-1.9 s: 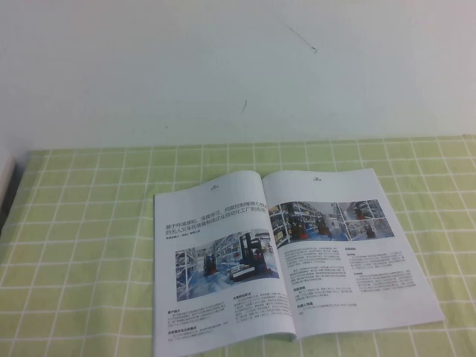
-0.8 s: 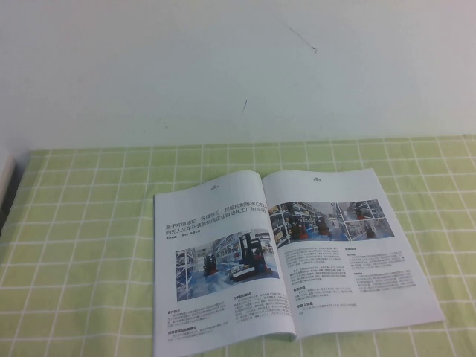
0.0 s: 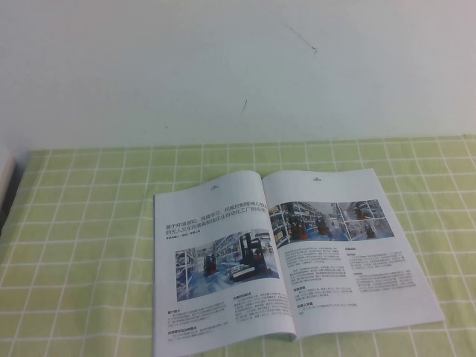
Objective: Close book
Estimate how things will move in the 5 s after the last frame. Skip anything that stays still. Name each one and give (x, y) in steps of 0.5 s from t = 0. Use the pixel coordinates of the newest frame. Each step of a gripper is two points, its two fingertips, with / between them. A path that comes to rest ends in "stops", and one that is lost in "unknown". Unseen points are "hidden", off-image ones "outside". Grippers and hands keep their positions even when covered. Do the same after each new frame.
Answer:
magazine book: (286, 259) (286, 259) (286, 259) (286, 259) (286, 259) (286, 259) (286, 259) (303, 255) (325, 250) (342, 245) (347, 247)
left gripper: outside outside outside outside (147, 243)/(141, 258) (181, 262)/(176, 268) (178, 267)/(174, 271) (214, 248)/(210, 254) (260, 223)/(255, 230) (287, 202)/(281, 211) (243, 165)/(236, 176)
right gripper: outside outside outside outside (383, 225)/(409, 255) (327, 267)/(342, 287) (325, 271)/(340, 287) (326, 271)/(339, 287) (327, 271)/(339, 287) (370, 224)/(380, 242) (434, 153)/(442, 176)

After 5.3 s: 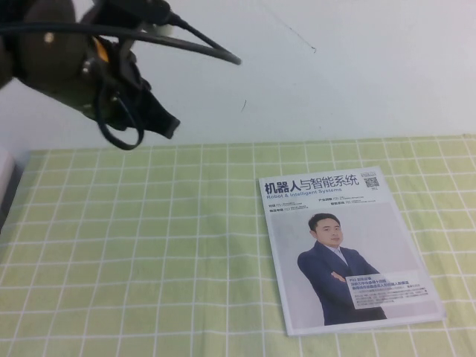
left gripper: (178, 123)/(171, 136) (69, 130)/(80, 194) (45, 165)/(60, 250) (93, 230)/(103, 325) (101, 274)/(107, 356) (47, 301)/(49, 356) outside outside outside outside outside

